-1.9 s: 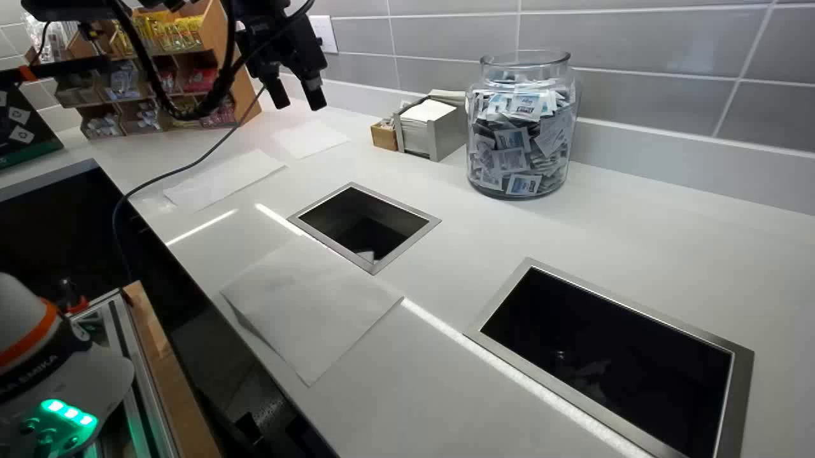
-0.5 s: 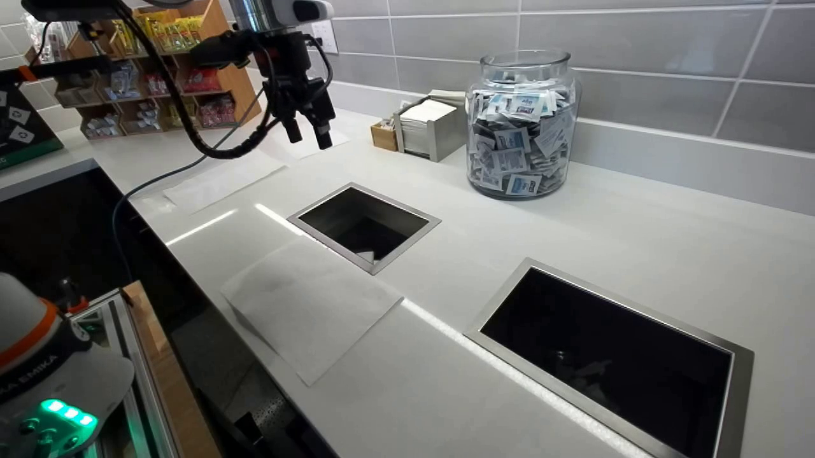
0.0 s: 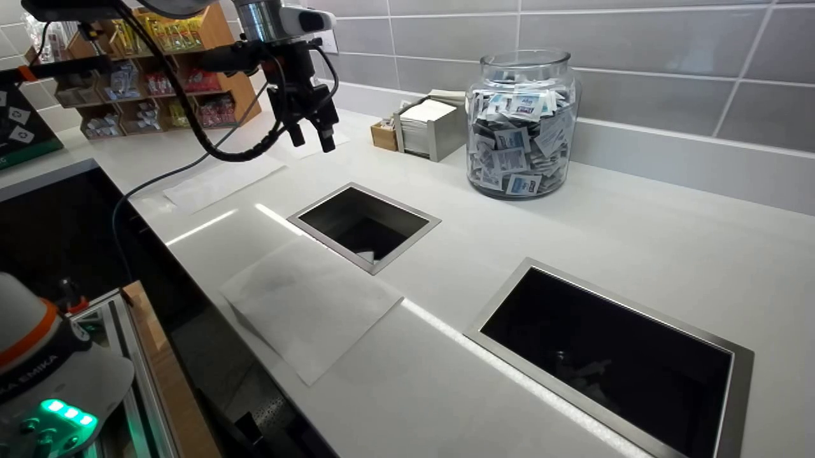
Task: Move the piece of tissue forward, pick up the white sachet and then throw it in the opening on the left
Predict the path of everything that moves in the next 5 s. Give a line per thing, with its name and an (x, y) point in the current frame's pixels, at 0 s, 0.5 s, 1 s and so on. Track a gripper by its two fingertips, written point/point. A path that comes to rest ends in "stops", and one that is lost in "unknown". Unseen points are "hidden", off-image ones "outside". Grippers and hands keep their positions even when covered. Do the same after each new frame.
gripper: (330, 151)/(302, 146) (308, 172)/(285, 161) (276, 211)/(263, 195) (270, 232)/(258, 219) (282, 243)/(267, 229) (285, 256)/(270, 241) (284, 262)/(274, 250) (280, 260)/(278, 258) (280, 258)/(280, 258) (281, 250)/(279, 248) (281, 261)/(269, 251)

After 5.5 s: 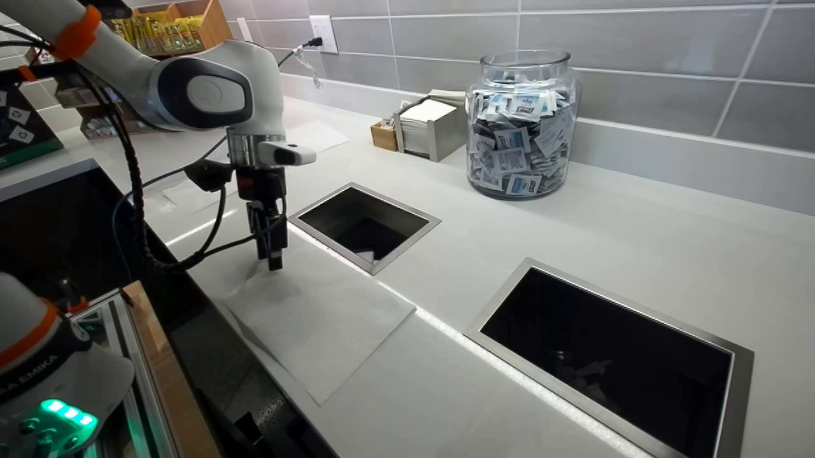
white tissue sheet: (318, 316) (320, 317) (321, 316) (321, 304) (322, 285) (323, 273) (326, 273) (333, 276) (340, 276) stops
gripper: (278, 268)/(266, 258) (275, 269)/(273, 266) (276, 267)/(275, 267) (280, 250)/(280, 250) (281, 230)/(280, 230) (276, 224)/(276, 224) (279, 223)/(278, 223) (281, 226)/(281, 226) (291, 222)/(291, 222) stops

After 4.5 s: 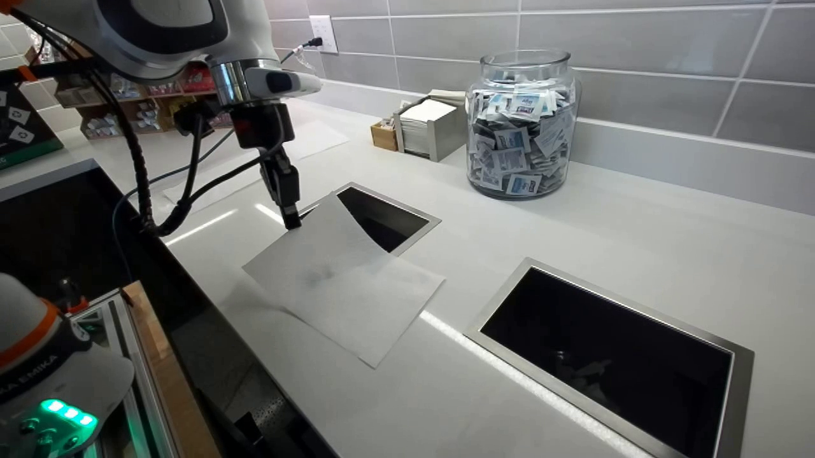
white tissue sheet: (344, 277) (341, 274) (341, 273) (345, 272) (368, 261) (397, 256) (438, 261) (450, 259) (453, 255) (456, 250) (457, 246)
gripper: (296, 227)/(295, 227) (291, 226)/(291, 226) (288, 222)/(288, 222) (297, 217)/(297, 217) (321, 196)/(321, 195) (350, 185)/(350, 184) (392, 177)/(392, 177) (407, 176)/(407, 176) (418, 180)/(418, 180) (424, 174)/(424, 174) (427, 171)/(427, 171)

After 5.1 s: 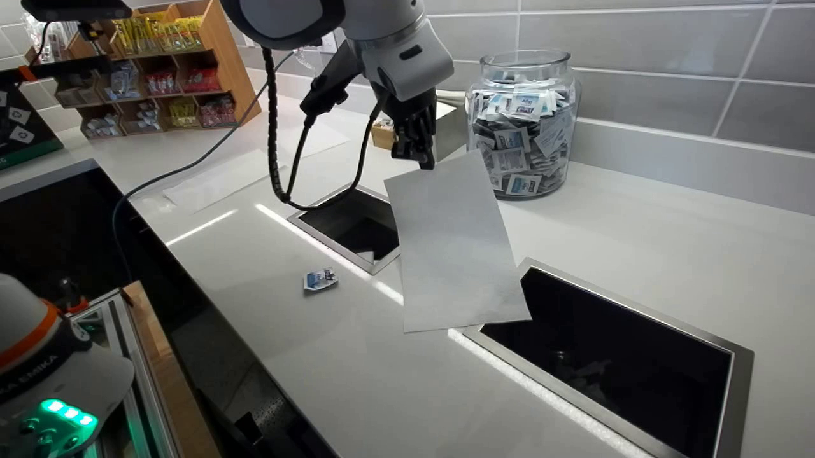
gripper: (427, 169)/(427, 169) (434, 161)/(434, 161) (453, 162)/(453, 161) (463, 169)/(463, 168) (465, 176)/(465, 176) (464, 181)/(475, 170) (461, 181)/(492, 150) (462, 185)/(489, 146) (417, 201)/(432, 161) (348, 229)/(356, 191) (341, 232)/(347, 194)

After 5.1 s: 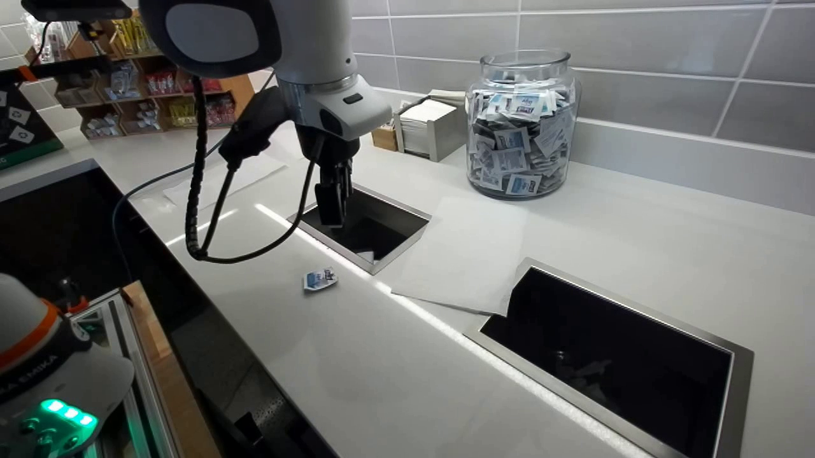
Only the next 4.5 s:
white sachet with blue print: (320, 280) (320, 280) (320, 280) (320, 280) (320, 280) (317, 276) (317, 273) (324, 250) (334, 219) (344, 190)
gripper: (341, 234)/(346, 198) (324, 256)/(328, 221) (314, 273)/(316, 237) (312, 287)/(311, 251) (310, 294)/(309, 262) (310, 288)/(309, 276) (310, 282)/(310, 281) (326, 249)/(326, 249) (343, 206)/(343, 205) (349, 198)/(345, 193)

